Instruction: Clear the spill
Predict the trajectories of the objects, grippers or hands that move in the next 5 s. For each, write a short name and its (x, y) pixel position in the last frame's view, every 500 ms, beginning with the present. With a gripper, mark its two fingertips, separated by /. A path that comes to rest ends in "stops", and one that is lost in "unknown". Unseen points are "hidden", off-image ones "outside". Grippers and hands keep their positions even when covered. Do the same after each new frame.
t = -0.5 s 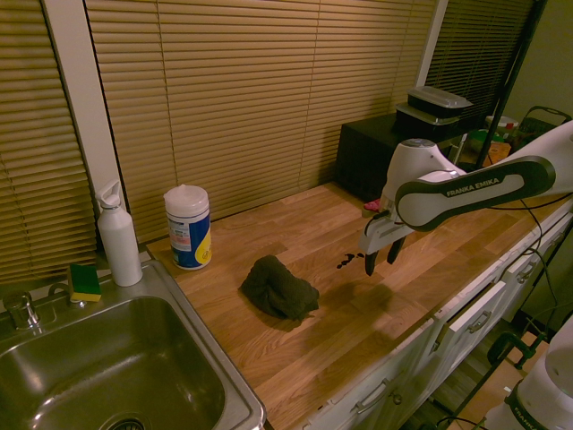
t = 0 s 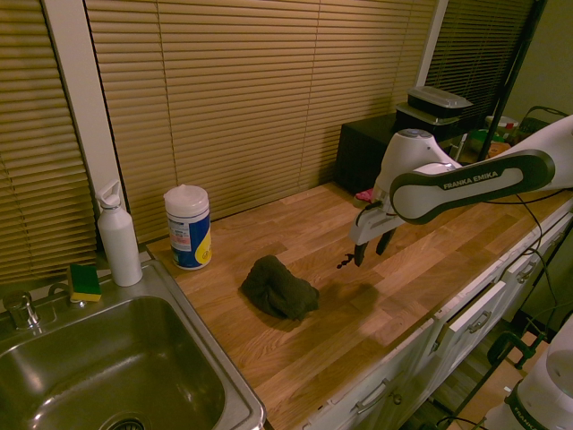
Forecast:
dark green cloth: (279, 288) (279, 288) (279, 288) (279, 288) (279, 288) (281, 288) (287, 285) (304, 278) (327, 268) (350, 258) (374, 249)
gripper: (381, 250)/(360, 261) (338, 249)/(317, 261) (309, 262)/(287, 277) (296, 270)/(274, 287) (296, 270)/(273, 286) (291, 271)/(278, 280) (294, 269)/(290, 272) (314, 263)/(310, 265) (338, 253)/(334, 255) (359, 246)/(355, 248) (387, 240)/(383, 240)

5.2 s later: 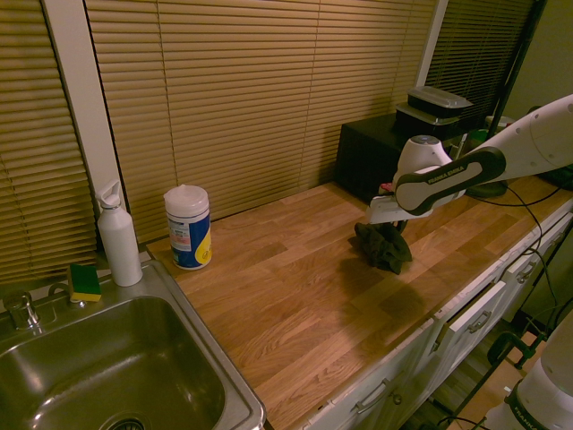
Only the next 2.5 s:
dark green cloth: (383, 245) (366, 253) (348, 261) (318, 277) (301, 282) (286, 287)
gripper: (396, 237)/(391, 238) (379, 238)/(375, 238) (352, 250)/(347, 252) (324, 264)/(319, 266) (294, 268)/(289, 270) (290, 272)/(285, 275)

